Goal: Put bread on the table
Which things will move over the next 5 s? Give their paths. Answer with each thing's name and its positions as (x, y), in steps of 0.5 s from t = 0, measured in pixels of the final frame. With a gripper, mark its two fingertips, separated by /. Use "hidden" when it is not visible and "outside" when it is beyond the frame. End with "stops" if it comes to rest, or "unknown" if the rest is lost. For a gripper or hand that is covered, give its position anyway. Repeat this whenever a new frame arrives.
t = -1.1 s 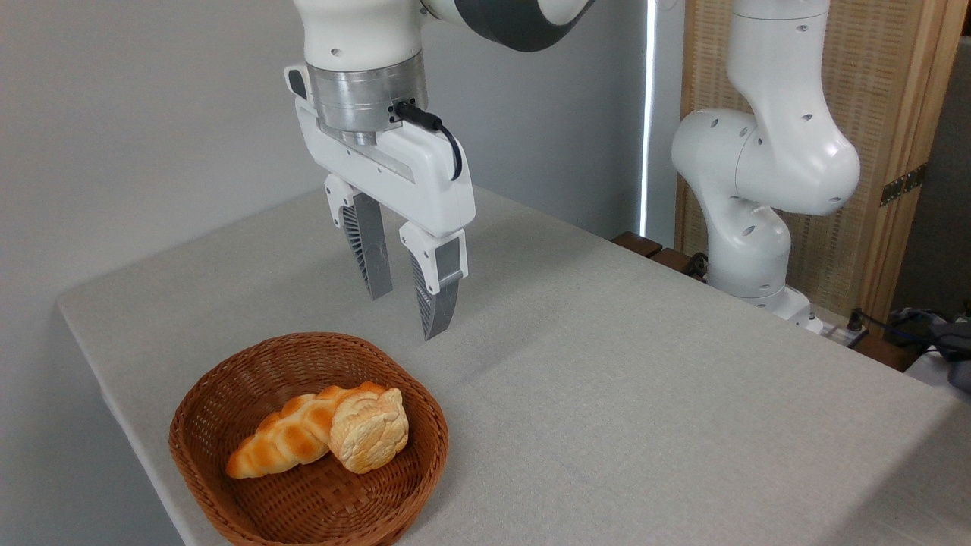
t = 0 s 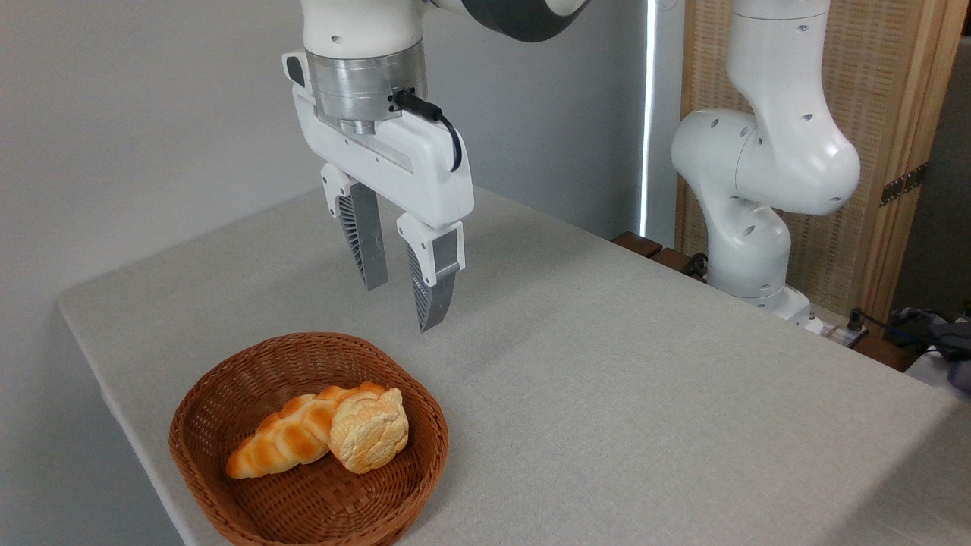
white gripper with gray fingers: (376, 288)/(429, 329) (382, 291)/(432, 332) (381, 290)/(431, 331) (367, 315)/(417, 360) (343, 355)/(392, 402) (345, 379)/(390, 427) (348, 394)/(388, 441) (353, 401)/(384, 439) (361, 411)/(378, 429) (359, 409)/(374, 426) (354, 399)/(372, 415)

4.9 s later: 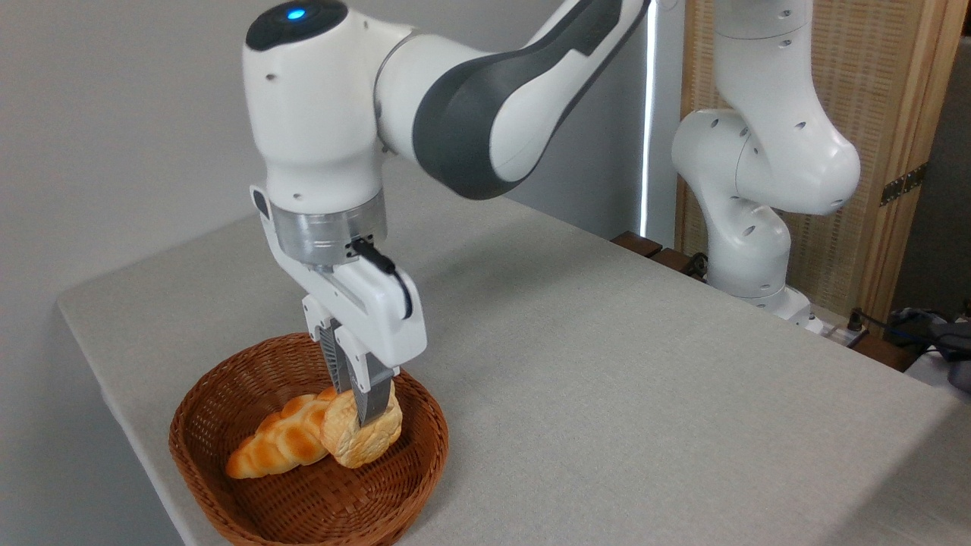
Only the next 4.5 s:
round bread roll: (361, 423) (375, 394) (422, 359) (462, 353) (479, 354) (490, 363) (499, 368) (509, 367) (504, 366) (488, 346)
white gripper with gray fingers: (352, 405)/(369, 422) (363, 376)/(384, 390) (412, 342)/(432, 357) (452, 337)/(470, 352) (469, 340)/(485, 355) (471, 337)/(493, 359) (458, 329)/(488, 362) (439, 322)/(476, 364) (400, 313)/(448, 353) (364, 323)/(422, 360)

